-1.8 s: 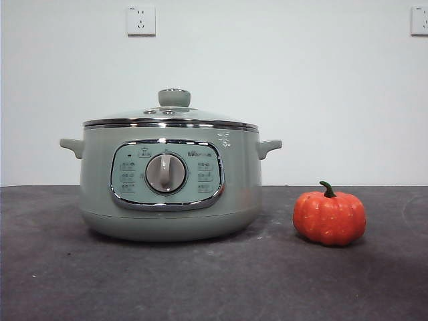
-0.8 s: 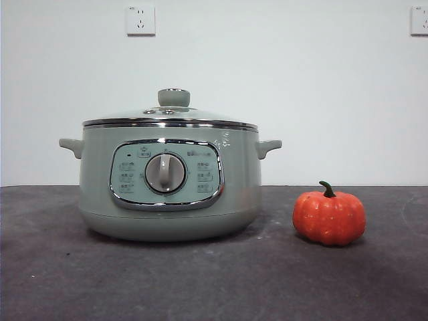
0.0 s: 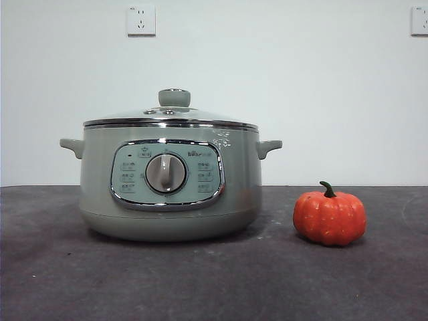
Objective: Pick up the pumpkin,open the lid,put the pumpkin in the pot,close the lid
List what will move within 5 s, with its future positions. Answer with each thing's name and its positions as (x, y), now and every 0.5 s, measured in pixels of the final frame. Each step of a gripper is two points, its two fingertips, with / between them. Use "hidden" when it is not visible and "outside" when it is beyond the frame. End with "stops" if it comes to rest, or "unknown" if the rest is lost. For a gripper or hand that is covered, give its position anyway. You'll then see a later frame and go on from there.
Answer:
orange pumpkin: (330, 217) (330, 217) (330, 217) (330, 217) (330, 217) (329, 216) (344, 108) (385, 23) (386, 24) stops
glass pot lid with green knob: (171, 113) (171, 113) (171, 113) (171, 113) (171, 113) (171, 113) (171, 113) (171, 113) (171, 113) (171, 113) (165, 96)
left gripper: outside outside outside outside outside outside outside (134, 60)/(176, 37) (147, 98)/(191, 86) (159, 106)/(191, 101) (154, 80)/(182, 77)
right gripper: outside outside outside (345, 98)/(402, 126) (306, 190)/(364, 194) (303, 218)/(358, 216) (319, 103)/(376, 111) (359, 10)/(416, 19) (361, 11)/(418, 19) (361, 11)/(419, 19) (358, 15)/(416, 23)

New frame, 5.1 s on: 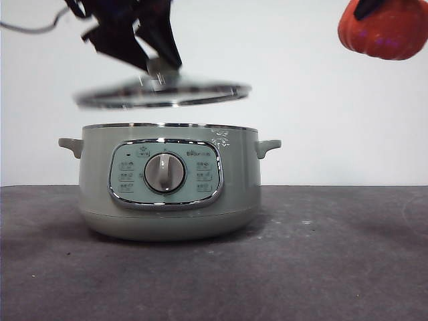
orange pumpkin: (383, 28) (265, 27) hidden hidden hidden hidden hidden hidden hidden hidden hidden
glass pot lid with green knob: (163, 89) hidden hidden hidden hidden (115, 25) (152, 73) (162, 95) (170, 108) (169, 109) (166, 110)
left gripper: (150, 70)/(179, 67) outside outside outside outside outside (141, 53)/(172, 52) (153, 82)/(181, 79) (162, 98)/(189, 96) (162, 99)/(190, 98) (159, 99)/(186, 98)
right gripper: (357, 17)/(415, 24) (243, 17)/(294, 41) (196, 118)/(244, 128) (164, 174)/(213, 179) (159, 164)/(214, 174) outside outside outside outside outside outside

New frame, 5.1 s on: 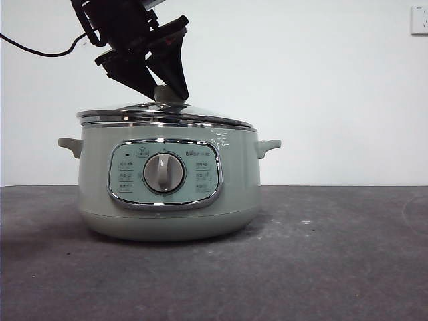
left gripper: (159, 99)/(186, 98) (160, 96)/(202, 86) (138, 39)/(182, 21) outside outside outside outside outside outside outside outside

